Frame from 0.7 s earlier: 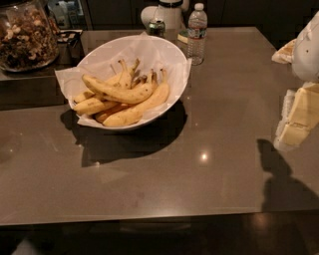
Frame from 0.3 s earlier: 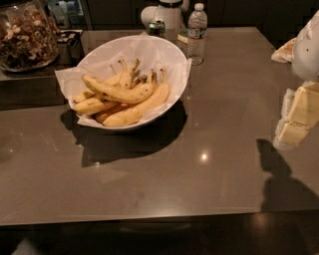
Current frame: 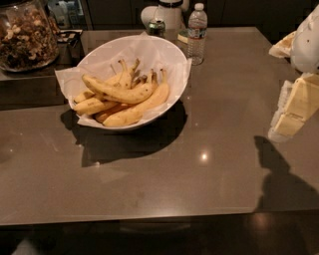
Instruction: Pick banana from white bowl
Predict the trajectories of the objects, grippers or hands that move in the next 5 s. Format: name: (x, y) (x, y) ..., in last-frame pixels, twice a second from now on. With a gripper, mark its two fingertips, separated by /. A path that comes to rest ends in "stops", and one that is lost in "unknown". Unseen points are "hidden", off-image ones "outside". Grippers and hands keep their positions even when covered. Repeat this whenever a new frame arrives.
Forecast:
right gripper: (274, 137)/(270, 52) (253, 121)/(250, 45) (242, 117)/(239, 44) (230, 119)/(227, 47) (204, 118)/(204, 51) (192, 112)/(193, 48) (180, 107)/(182, 45) (169, 103)/(171, 45) (161, 104)/(163, 49) (153, 106)/(155, 54) (146, 103)/(148, 61)

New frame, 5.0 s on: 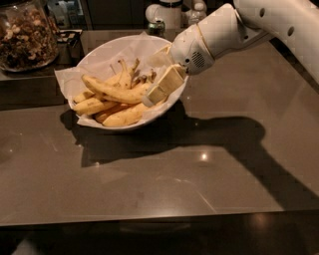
yellow spotted banana: (120, 92) (120, 92) (120, 92) (120, 92) (120, 91) (120, 92) (121, 93) (124, 91) (129, 82) (127, 70) (135, 71)
white bowl of bananas: (129, 82) (129, 82) (129, 82) (129, 82) (129, 82) (128, 82) (129, 82) (131, 83) (135, 83) stops
right gripper: (146, 103)/(148, 61) (138, 102)/(138, 65) (130, 103)/(129, 68) (122, 104)/(121, 71) (119, 101)/(120, 74) (119, 100)/(119, 82) (121, 101)/(120, 86) (125, 99)/(123, 84) (131, 91)/(130, 74) (130, 79)/(130, 63) (140, 81)/(140, 65)
left gripper: outside (118, 0)/(125, 6) (115, 2)/(129, 15) (113, 6)/(135, 24) (114, 11)/(137, 27) (105, 18)/(132, 29) (94, 20)/(124, 29) (85, 15)/(112, 24) (80, 0)/(98, 10) outside outside

